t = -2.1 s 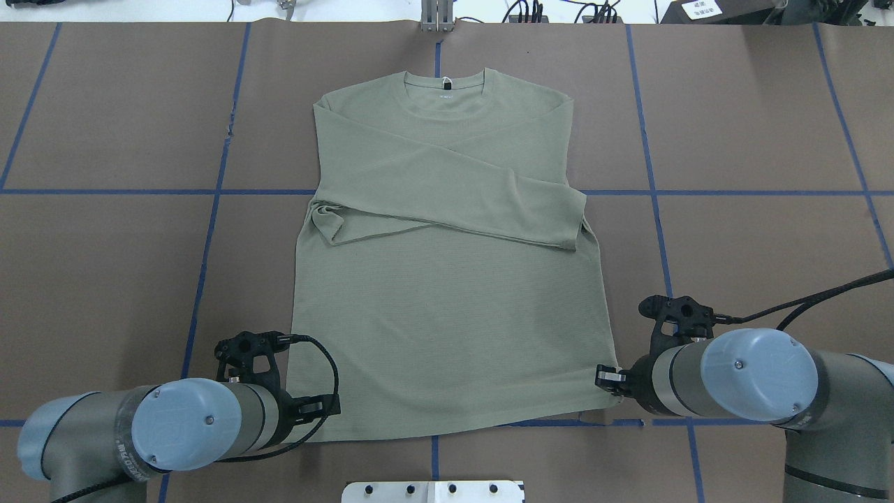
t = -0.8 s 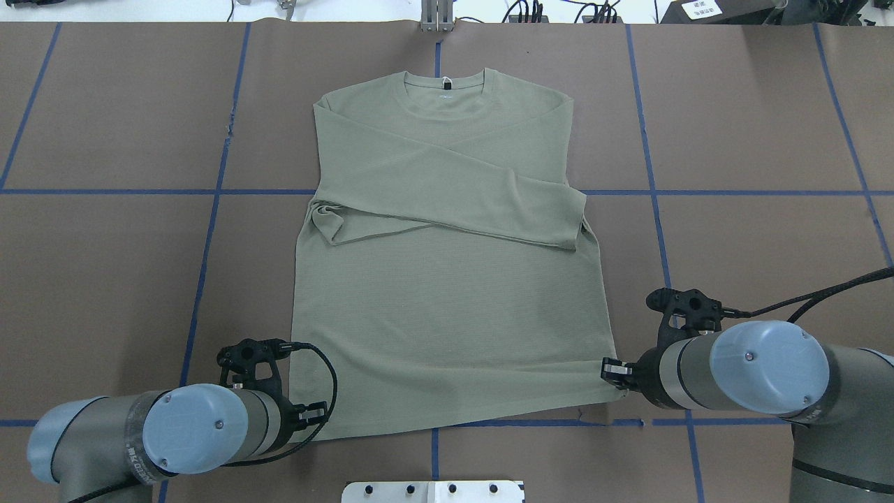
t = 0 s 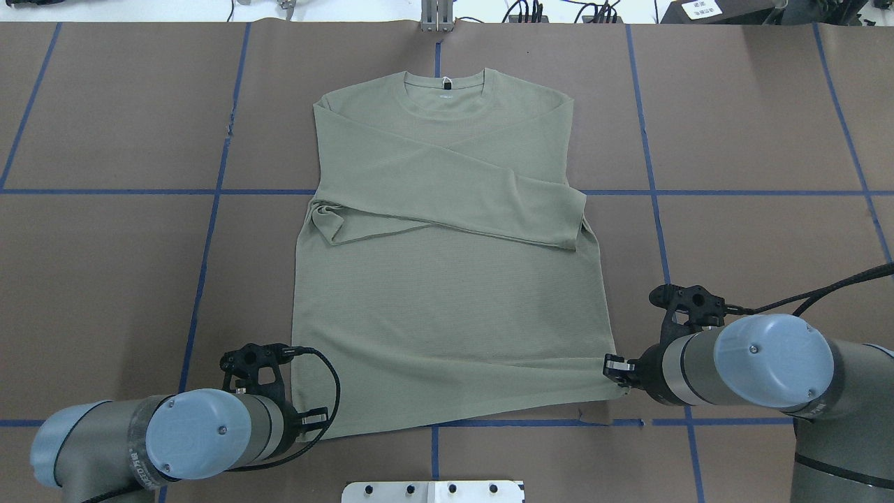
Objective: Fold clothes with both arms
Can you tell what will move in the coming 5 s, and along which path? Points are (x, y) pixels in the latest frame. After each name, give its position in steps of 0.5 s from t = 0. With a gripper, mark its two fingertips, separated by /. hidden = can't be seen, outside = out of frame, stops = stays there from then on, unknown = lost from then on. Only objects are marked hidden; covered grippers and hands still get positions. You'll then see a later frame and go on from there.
olive green long-sleeve shirt: (450, 257) (452, 262) (456, 274) (459, 314) (462, 343) (457, 311) (453, 278) (450, 255) (450, 246) stops
robot's left gripper: (298, 423)/(308, 421) (304, 424)/(306, 423) (292, 438)/(294, 438) outside outside (270, 403)/(272, 402) (273, 296)/(274, 296) (277, 211)/(278, 211) (287, 182)/(289, 182) (291, 181)/(292, 181) (291, 172)/(292, 171)
robot's right gripper: (622, 379)/(624, 379) (626, 380)/(628, 381) (645, 404)/(647, 405) (672, 476)/(674, 476) (682, 474)/(684, 474) (633, 340)/(635, 341) (617, 222)/(618, 223) (597, 160)/(598, 161) (591, 150)/(592, 151) (589, 151)/(590, 152) (579, 145)/(580, 146)

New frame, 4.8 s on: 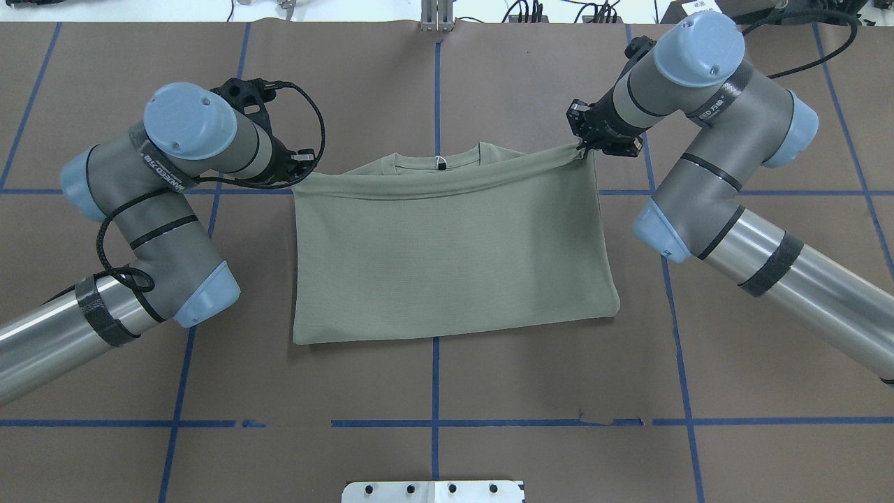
robot's left gripper: (295, 177)/(296, 177) (284, 160)/(285, 160) (287, 156)/(288, 156) (287, 157)/(288, 157) (282, 158)/(296, 154) (273, 159)/(312, 149) (277, 159)/(321, 148) stops
robot's right gripper: (582, 147)/(584, 148) (577, 142)/(578, 142) (583, 136)/(584, 137) (581, 132)/(583, 133) (577, 134)/(581, 136) (559, 129)/(595, 149) (577, 201)/(624, 222) (579, 263)/(627, 280) (580, 279)/(624, 293) (589, 285)/(611, 292) (615, 297)/(617, 298)

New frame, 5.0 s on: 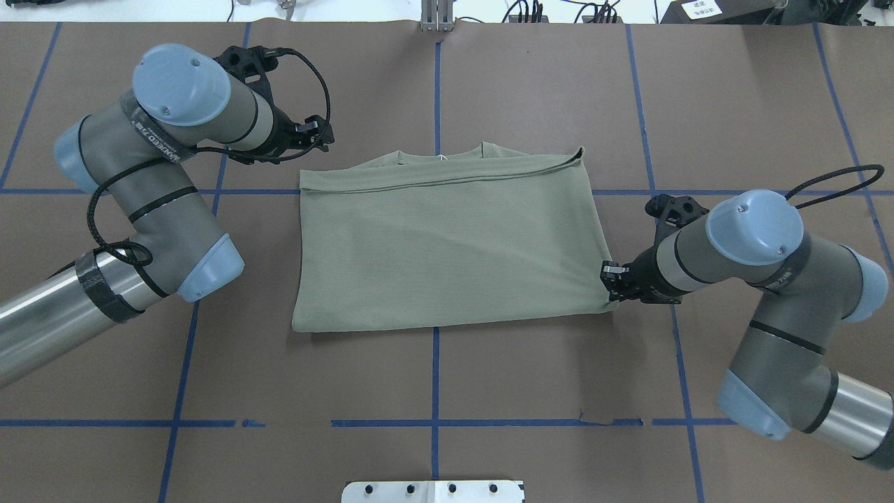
olive green long-sleeve shirt: (450, 239) (493, 280) (531, 321) (545, 340) (545, 341) (545, 341) (545, 341) (545, 341) (545, 341) (530, 334) (483, 312)
robot's left gripper: (280, 157)/(325, 146) (279, 158)/(324, 147) (279, 158)/(324, 147) (282, 159)/(328, 147) (316, 210)/(366, 200) (346, 297)/(396, 283) (343, 329)/(393, 314) (344, 332)/(387, 319) (367, 331)/(370, 330) (348, 300)/(349, 300) (317, 234)/(318, 234)
robot's right gripper: (612, 295)/(614, 296) (639, 354)/(641, 354) (668, 455)/(669, 455) (654, 483)/(676, 485) (624, 357)/(678, 370) (628, 291)/(680, 308) (623, 285)/(675, 303) stops

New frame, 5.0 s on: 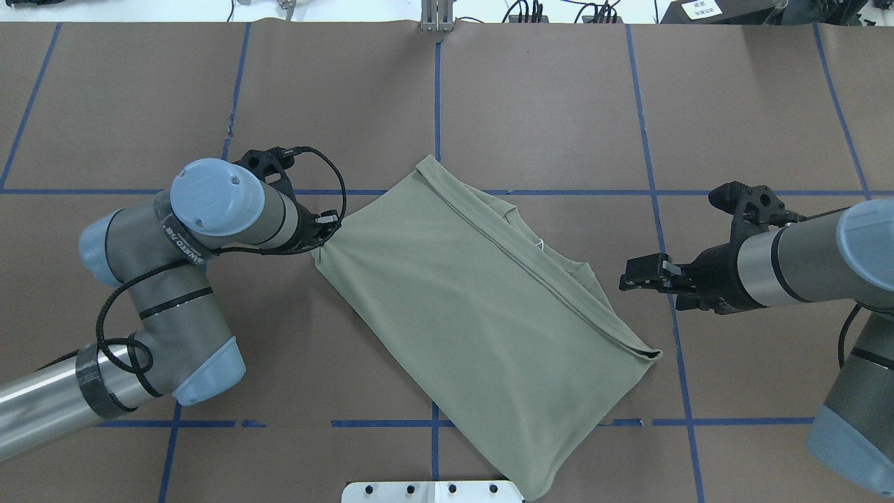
olive green long-sleeve shirt: (486, 314) (451, 290) (442, 269) (444, 249) (442, 234) (436, 222) stops
robot's left gripper: (319, 239)/(320, 239) (307, 179)/(308, 179) (338, 137)/(339, 136) (369, 107)/(370, 107) (384, 89)/(385, 89) (367, 69)/(374, 68) (325, 53)/(364, 46) (288, 83)/(334, 80) (266, 111)/(316, 108) (261, 130)/(311, 128) (263, 139)/(313, 137)
robot's right gripper: (622, 283)/(674, 301) (613, 279)/(665, 297) (611, 278)/(663, 296) (608, 277)/(660, 295) (608, 275)/(660, 293) (604, 272)/(656, 290) (587, 263)/(640, 280) (553, 250)/(611, 259) (513, 265)/(569, 266) (491, 308)/(546, 304) (499, 326)/(552, 321)

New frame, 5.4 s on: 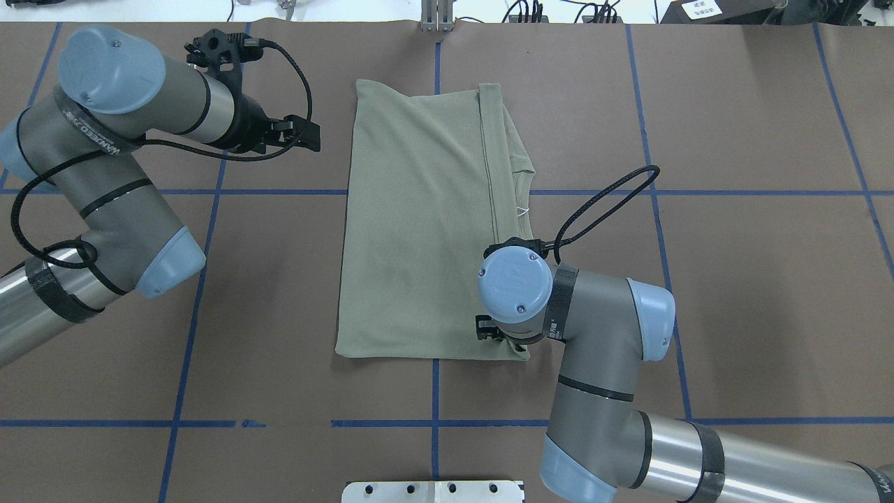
robot's right gripper: (503, 334)/(556, 328) (508, 332)/(561, 327) (518, 324)/(571, 319) (560, 312)/(614, 305) (546, 273)/(601, 266) (502, 247)/(553, 239) (506, 261)/(556, 253) (516, 264)/(566, 256) (543, 251)/(594, 243) (553, 233)/(605, 225) (514, 185)/(564, 175)

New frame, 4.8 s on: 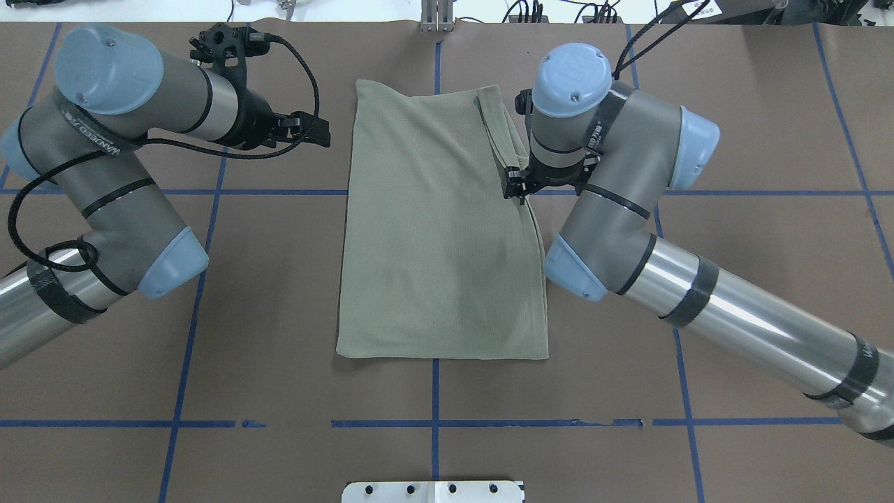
robot's left gripper: (278, 141)/(327, 140) (273, 128)/(323, 128) (273, 126)/(322, 125) (273, 125)/(322, 124) (273, 125)/(322, 124) (274, 125)/(324, 124) (275, 125)/(325, 124) (274, 124)/(323, 123) (263, 111)/(312, 109) stops
robot's right gripper: (526, 201)/(577, 193) (502, 164)/(550, 155) (496, 165)/(543, 156) (501, 173)/(547, 164) (506, 177)/(552, 167) (513, 169)/(559, 160) (530, 165)/(576, 155) (529, 148)/(575, 137) (496, 123)/(541, 112) (493, 130)/(536, 118) (525, 114)/(569, 101)

